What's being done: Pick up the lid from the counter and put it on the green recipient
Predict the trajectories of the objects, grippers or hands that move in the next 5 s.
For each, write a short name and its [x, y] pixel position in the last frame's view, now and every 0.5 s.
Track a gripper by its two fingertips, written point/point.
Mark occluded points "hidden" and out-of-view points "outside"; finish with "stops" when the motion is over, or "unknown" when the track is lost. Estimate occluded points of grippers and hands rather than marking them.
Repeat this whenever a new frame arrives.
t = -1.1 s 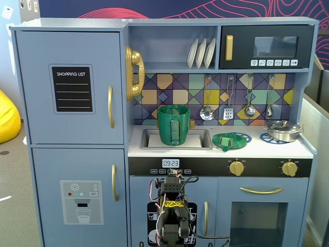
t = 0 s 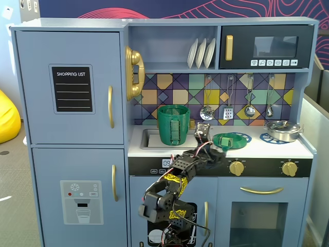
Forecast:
green round lid: [229, 141] [229, 141] [229, 141] [228, 136] [215, 117] [189, 98] [176, 103] [173, 108] stops
black robot gripper: [213, 152]/[223, 151] [221, 146]/[234, 147] [222, 141]/[235, 143] [220, 137]/[230, 138] [209, 118]/[219, 119] [186, 100]/[196, 102] [173, 104]/[184, 105] [171, 108]/[182, 109] [171, 118]/[182, 119] [170, 134]/[182, 134] [170, 150]/[181, 150]

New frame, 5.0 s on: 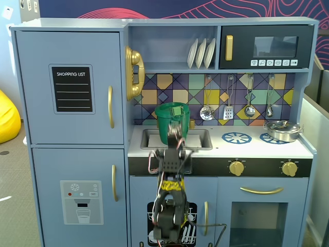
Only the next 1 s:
black robot gripper: [170, 150]/[181, 150] [171, 185]/[176, 185] [172, 183]/[176, 183]

